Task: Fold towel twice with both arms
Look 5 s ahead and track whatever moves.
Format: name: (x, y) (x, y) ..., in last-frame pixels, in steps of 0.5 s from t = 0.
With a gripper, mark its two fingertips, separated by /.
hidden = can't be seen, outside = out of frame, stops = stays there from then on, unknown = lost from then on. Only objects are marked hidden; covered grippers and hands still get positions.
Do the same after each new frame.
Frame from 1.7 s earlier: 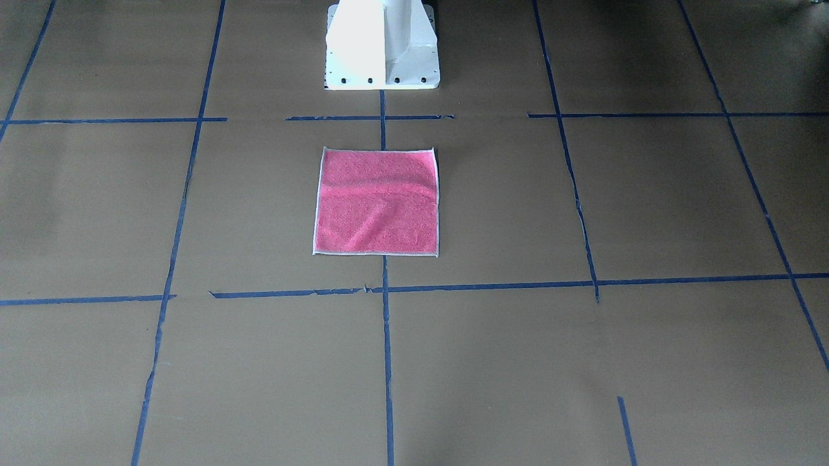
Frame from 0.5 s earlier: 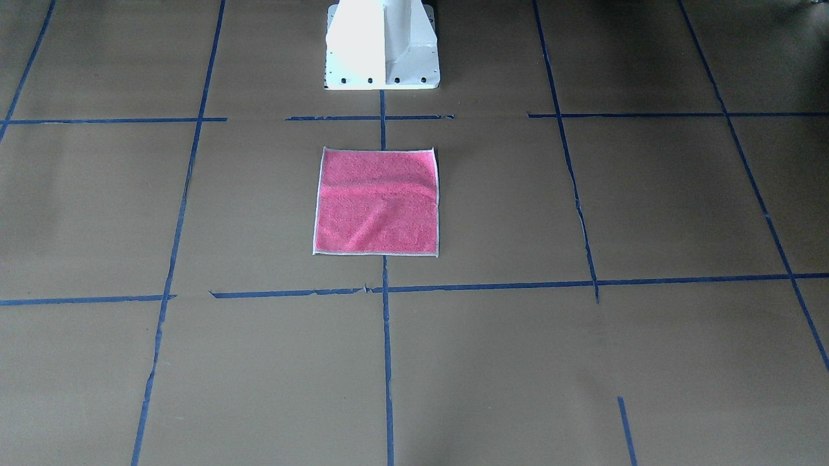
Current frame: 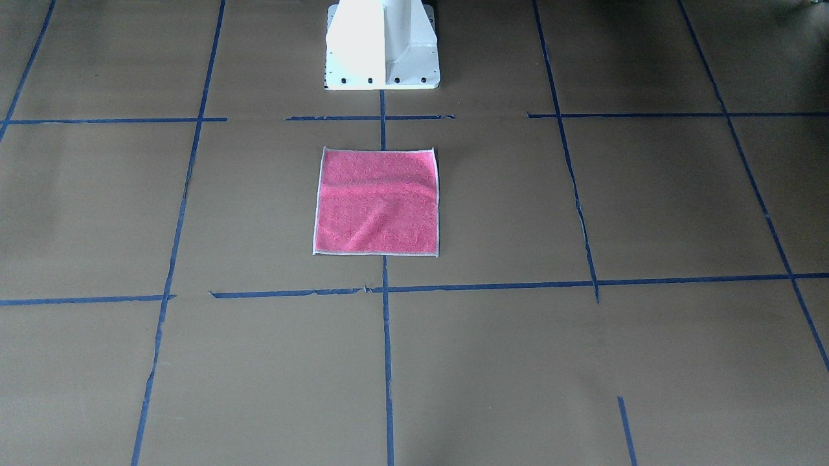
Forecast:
robot's left gripper: outside outside outside/(801, 158) (721, 172)/(678, 167) (554, 163)/(513, 167) (496, 152)/(455, 158) (492, 151)/(452, 156) (493, 150)/(453, 155) (493, 148)/(453, 153) (483, 145)/(444, 152) (462, 145)/(425, 154)
robot's right gripper: outside outside (132, 166)/(87, 172) (247, 152)/(205, 153) (327, 138)/(288, 133) (345, 151)/(310, 141) (343, 159)/(314, 150) (339, 155)/(319, 148) (332, 153)/(325, 151) (330, 145)/(330, 145) (330, 142)/(330, 142)

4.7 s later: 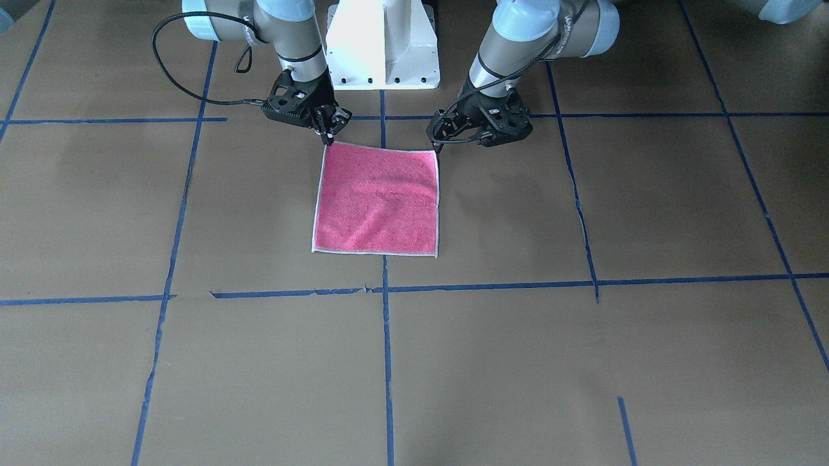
pink and grey towel: (376, 201) (376, 201) (376, 201) (376, 201) (376, 201) (375, 199) (374, 196) (373, 194) (374, 203) (374, 217) (374, 219)
robot's left gripper: (474, 143)/(436, 151) (457, 146)/(421, 155) (444, 149)/(422, 155) (438, 149)/(424, 153) (436, 150)/(427, 153) (428, 149)/(428, 149) (420, 133)/(419, 133) (416, 135)/(416, 135) (417, 171)/(417, 171) (425, 207)/(424, 207) (431, 218)/(431, 218)
robot's right gripper: (330, 143)/(330, 143) (329, 143)/(329, 143) (328, 143)/(328, 143) (327, 145)/(326, 144) (326, 145)/(326, 145) (326, 145)/(326, 145) (323, 135)/(322, 135) (320, 139)/(320, 139) (321, 181)/(320, 181) (320, 218)/(320, 217) (317, 230)/(317, 230)

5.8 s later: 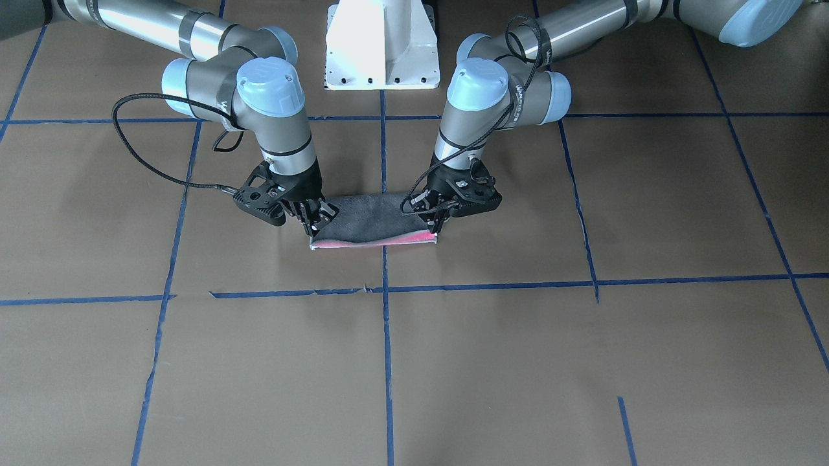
robot's left gripper: (433, 231)/(431, 231) (439, 228)/(416, 233) (440, 229)/(413, 233) (442, 230)/(414, 235) (441, 220)/(414, 227) (436, 194)/(411, 202) (440, 187)/(415, 197) (434, 192)/(422, 197) (431, 193)/(424, 196) (425, 195)/(425, 195) (401, 196)/(401, 196)
robot's right gripper: (314, 233)/(313, 233) (327, 234)/(306, 224) (336, 212)/(310, 200) (331, 207)/(305, 194) (324, 206)/(295, 192) (306, 213)/(271, 194) (302, 215)/(267, 195) (302, 215)/(267, 195) (301, 215)/(267, 195) (297, 215)/(262, 195) (255, 210)/(220, 190)

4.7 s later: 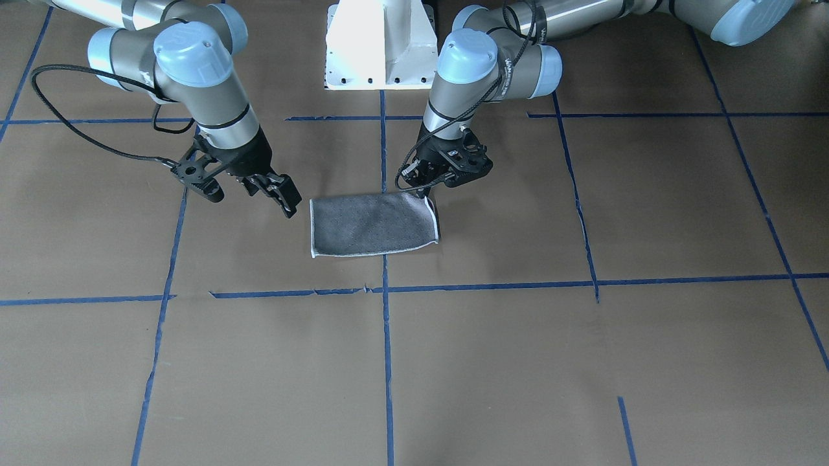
pink and grey towel: (373, 224) (359, 225) (345, 227) (329, 227) stops
robot's left gripper: (421, 196)/(420, 196) (385, 196)/(385, 196) (330, 196)/(329, 196) (296, 204)/(294, 204) (296, 204)/(267, 206) (344, 203)/(296, 204) (432, 221)/(385, 219) (534, 229)/(487, 220) (650, 239)/(600, 225) (802, 224)/(745, 210) outside
robot's right gripper: (291, 214)/(256, 194) (233, 208)/(197, 188) (198, 208)/(162, 188) (182, 209)/(147, 188) (175, 205)/(140, 184) (172, 200)/(136, 179) (156, 199)/(117, 181) (110, 197)/(65, 184) (41, 197)/outside outside outside

